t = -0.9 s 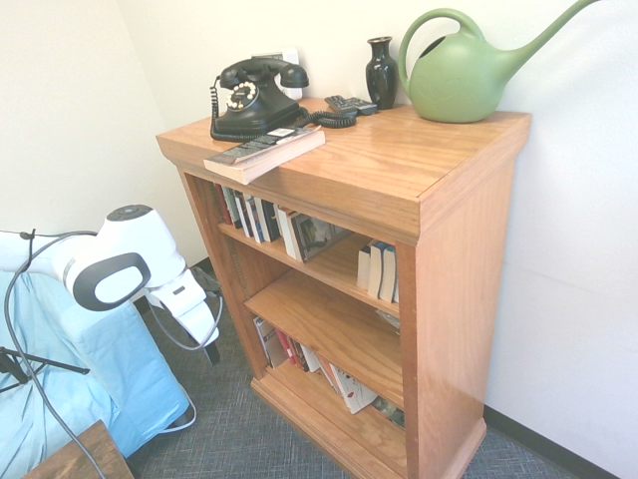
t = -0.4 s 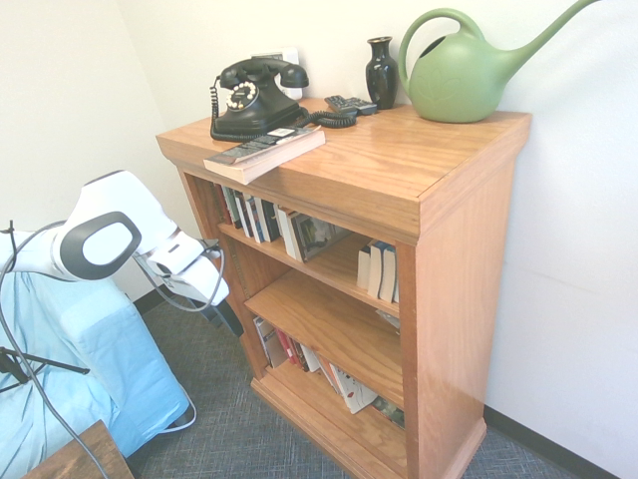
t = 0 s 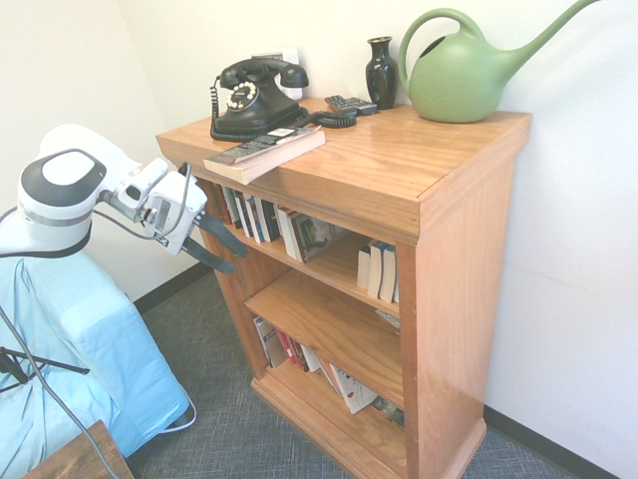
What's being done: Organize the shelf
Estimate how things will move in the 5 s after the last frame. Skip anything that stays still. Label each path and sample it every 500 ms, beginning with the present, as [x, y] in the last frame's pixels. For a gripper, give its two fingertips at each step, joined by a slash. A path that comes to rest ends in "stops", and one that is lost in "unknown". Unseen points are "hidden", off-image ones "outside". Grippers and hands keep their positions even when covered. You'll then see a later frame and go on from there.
black paperback book: [265, 152] [265, 152] [265, 152] [265, 152] [265, 152] [266, 152] [266, 150] [259, 144] [240, 137] [205, 173] [197, 238]
gripper: [242, 251]/[230, 267] [217, 186]/[221, 222] [228, 159]/[234, 197] [241, 146]/[245, 184] [247, 137]/[251, 175] [251, 137]/[254, 168] [252, 147]/[254, 163] [252, 153]/[252, 157] [226, 135]/[227, 140] [190, 173]/[190, 177] [177, 247]/[176, 248]

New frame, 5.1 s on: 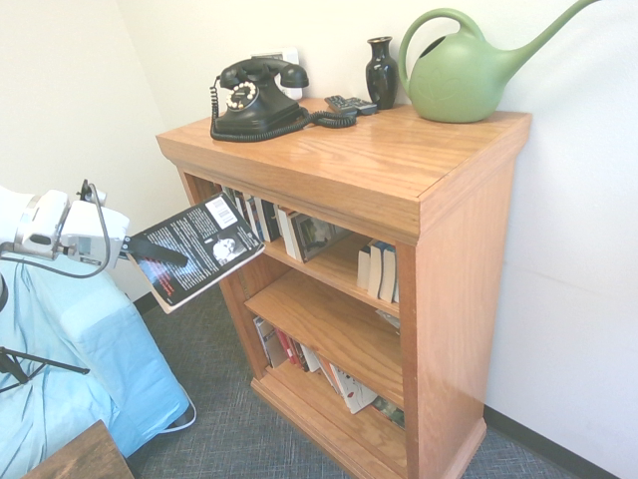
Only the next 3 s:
black paperback book: [196, 251] [232, 282] [259, 280] [281, 267] [296, 253] [312, 243] [315, 242]
gripper: [182, 259]/[181, 261] [222, 299]/[220, 300] [244, 287]/[241, 287] [268, 275]/[266, 275] [286, 259]/[284, 259] [300, 248]/[297, 248] [302, 246]/[300, 246]

